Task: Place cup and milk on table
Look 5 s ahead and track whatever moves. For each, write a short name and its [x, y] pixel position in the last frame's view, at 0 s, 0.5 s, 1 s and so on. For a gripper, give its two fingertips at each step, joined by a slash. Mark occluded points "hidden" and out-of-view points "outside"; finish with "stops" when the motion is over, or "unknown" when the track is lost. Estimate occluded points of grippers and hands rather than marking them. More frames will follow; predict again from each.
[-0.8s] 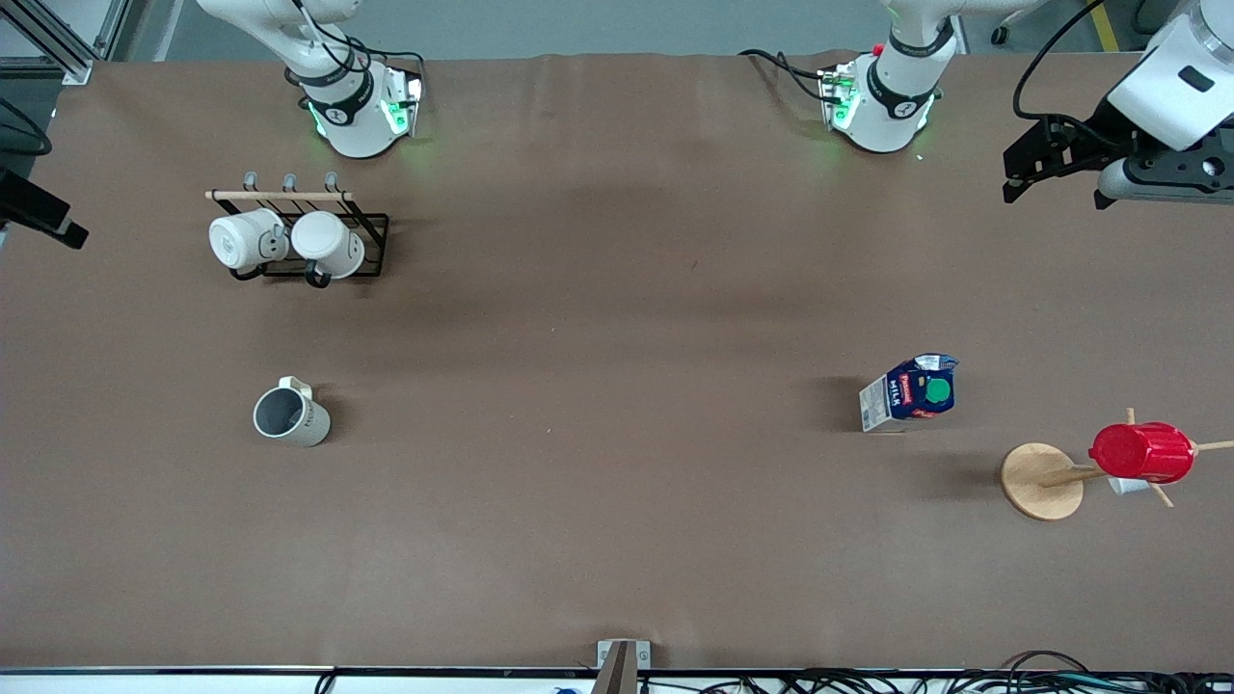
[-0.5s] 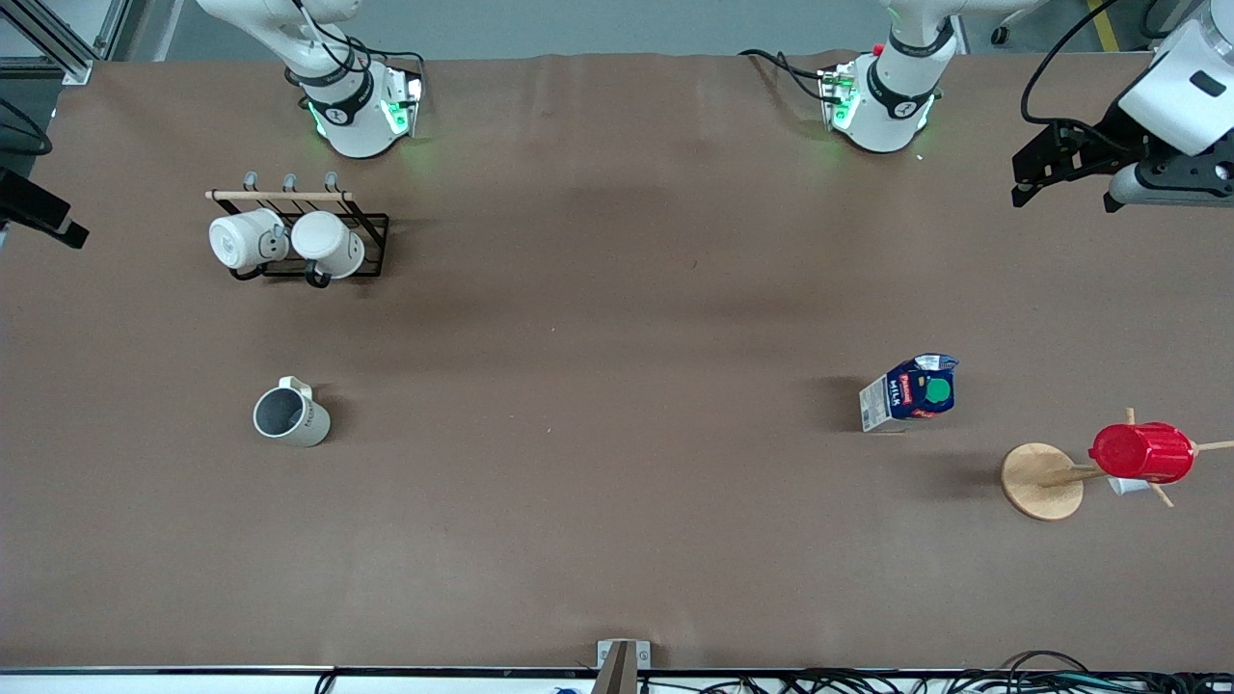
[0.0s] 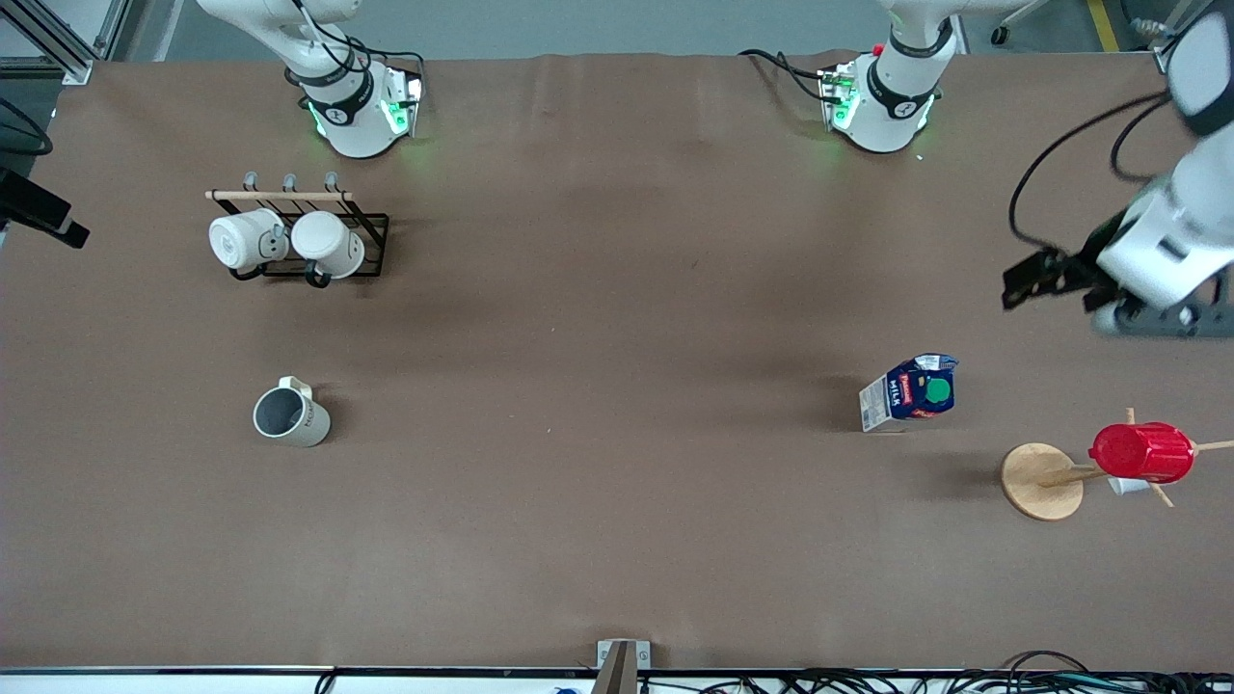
robot's left gripper: [1007, 306]/[1081, 308] [939, 388]/[1002, 391] [898, 389]/[956, 391] [903, 388]/[955, 389] [903, 387]/[942, 386] [907, 391]/[931, 390] [914, 396]/[934, 396] [921, 395]/[942, 394] [910, 384]/[932, 385] [905, 384]/[927, 385] [891, 383]/[913, 385]
robot's right gripper: [5, 228]/[82, 240] [6, 228]/[82, 239] [7, 228]/[83, 239] [7, 228]/[83, 239] [58, 268]/[130, 277] [156, 329]/[218, 334] [155, 328]/[217, 332] [79, 274]/[150, 278] [72, 270]/[143, 277] [105, 306]/[171, 312] [213, 380]/[269, 378]

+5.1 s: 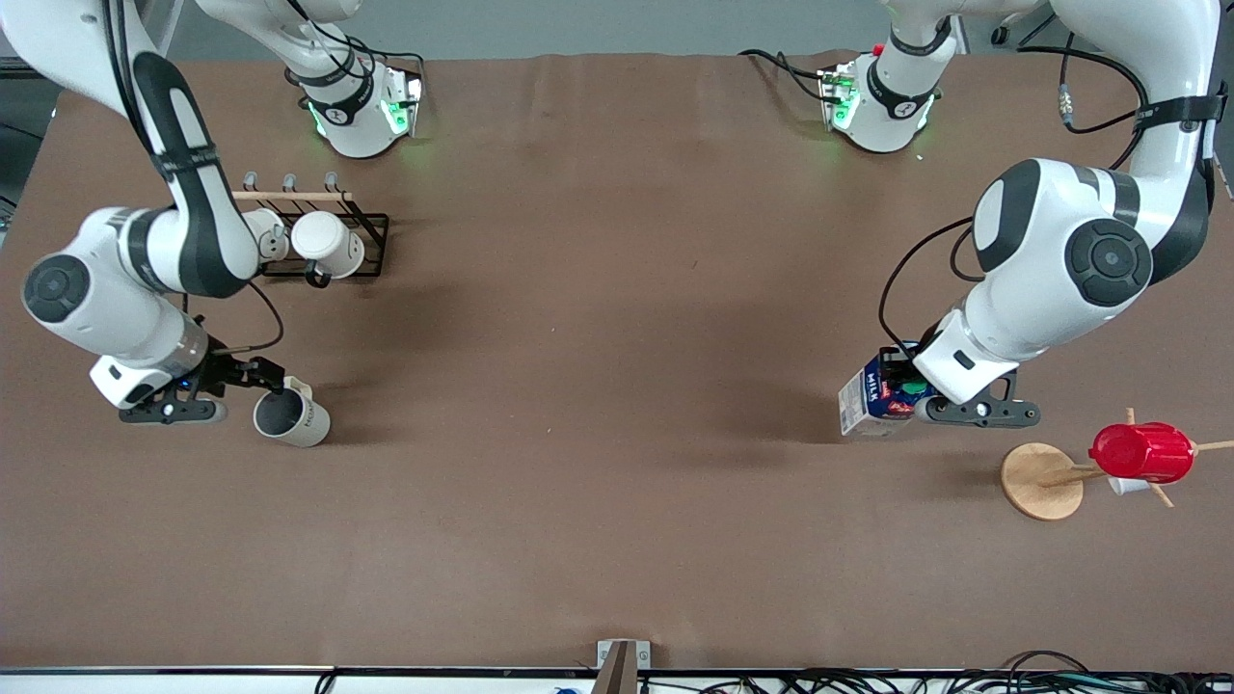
grey mug: [291, 413] [292, 412] [307, 401] [433, 372] [552, 349] [592, 364] stops
blue milk carton: [885, 393] [877, 391] [863, 393] [821, 390] [755, 382] [703, 374] [665, 364] [656, 362] [647, 359] stops
robot's left gripper: [890, 383]/[911, 385] [880, 382]/[902, 382] [869, 383]/[891, 383] [823, 382]/[845, 380] [753, 374]/[774, 370] [701, 368]/[720, 363] [662, 360]/[682, 355] [647, 356]/[666, 352] [627, 356]/[663, 349] [677, 366]/[739, 354] [904, 323]/[986, 314]
robot's right gripper: [221, 390]/[276, 387] [254, 408]/[291, 404] [275, 399]/[277, 399] [404, 373]/[407, 373] [532, 333]/[534, 334] [574, 349]/[576, 350] [573, 347]/[586, 355] [506, 334]/[555, 360] [310, 304]/[376, 329] [57, 250]/[136, 268] outside/[80, 254]

